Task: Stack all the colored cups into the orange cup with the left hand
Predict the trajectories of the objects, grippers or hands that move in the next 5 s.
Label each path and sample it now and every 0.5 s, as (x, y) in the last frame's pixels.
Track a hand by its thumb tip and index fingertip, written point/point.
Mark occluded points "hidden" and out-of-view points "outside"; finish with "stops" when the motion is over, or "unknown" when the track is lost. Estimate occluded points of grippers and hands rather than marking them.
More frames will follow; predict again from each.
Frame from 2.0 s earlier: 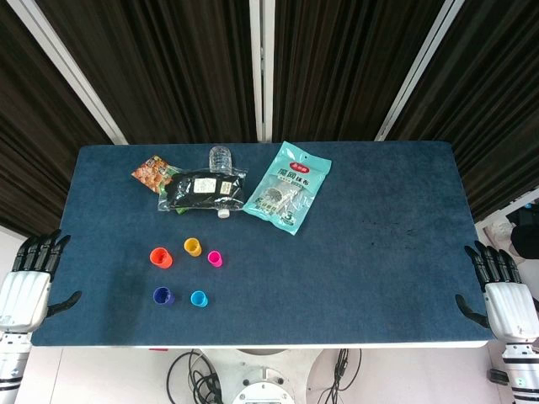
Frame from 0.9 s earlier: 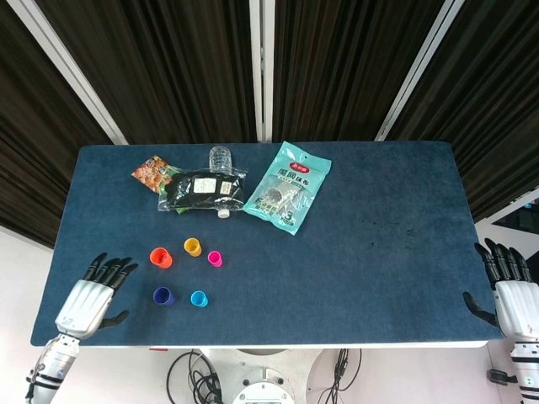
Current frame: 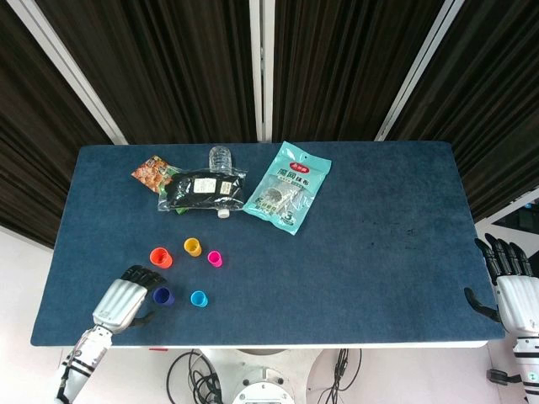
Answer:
dark purple cup: (163, 296) (163, 296) (163, 296) (160, 287) (141, 260) (152, 255) (152, 254) (160, 257) hidden hidden hidden
left robot hand: (155, 313)/(166, 281) (162, 311)/(174, 284) (161, 306)/(170, 285) (158, 298)/(164, 277) (141, 270)/(143, 250) (152, 265)/(156, 246) (152, 264)/(155, 245) (158, 262)/(164, 235) (184, 252)/(195, 225) (188, 255)/(200, 231) (191, 255)/(201, 234)
right robot hand: (467, 289)/(476, 240) (468, 290)/(478, 240) (468, 290)/(479, 241) (468, 291)/(478, 242) (461, 295)/(468, 247) (463, 295)/(471, 247) (463, 295)/(471, 246) (464, 294)/(472, 245) (467, 294)/(475, 245) (474, 295)/(484, 246) (475, 294)/(485, 246)

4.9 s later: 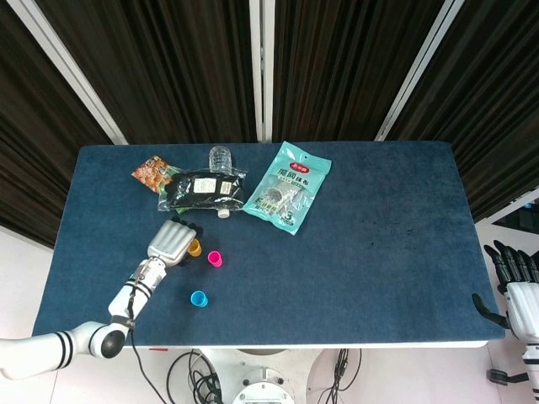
yellow cup: (193, 247) (194, 246) (165, 246) (154, 252) (159, 255) stops
light blue cup: (199, 299) (199, 299) (199, 299) (199, 299) (199, 299) (199, 299) (199, 299) (199, 299) (199, 299) (196, 293) (167, 260)
left robot hand: (190, 255)/(201, 234) (194, 255)/(200, 235) (165, 256)/(169, 236) (156, 262)/(157, 242) (154, 263)/(162, 235) (165, 276)/(174, 247) (183, 304)/(196, 277) (193, 309)/(206, 286) (196, 308)/(208, 287) (194, 302)/(203, 282) (168, 269)/(170, 249)

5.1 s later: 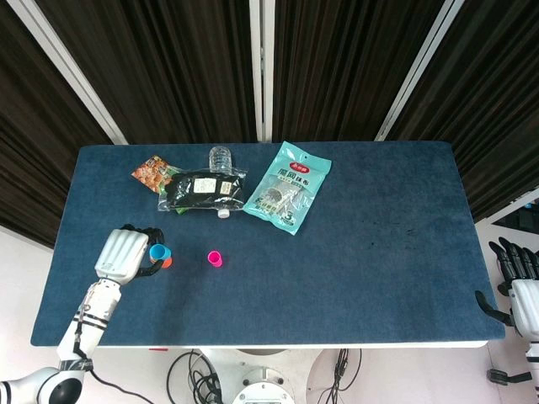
pink cup: (215, 258) (215, 258) (215, 258) (215, 258) (215, 258) (215, 258) (215, 258) (215, 258) (198, 244) (161, 249) (157, 250)
left robot hand: (162, 261)/(163, 242) (157, 260)/(157, 241) (154, 263)/(157, 237) (174, 261)/(184, 221) (203, 272)/(218, 238) (208, 268)/(221, 244) (212, 267)/(222, 247) (215, 266)/(222, 248) (200, 252)/(202, 235) (163, 258)/(164, 240) (162, 258)/(160, 241)

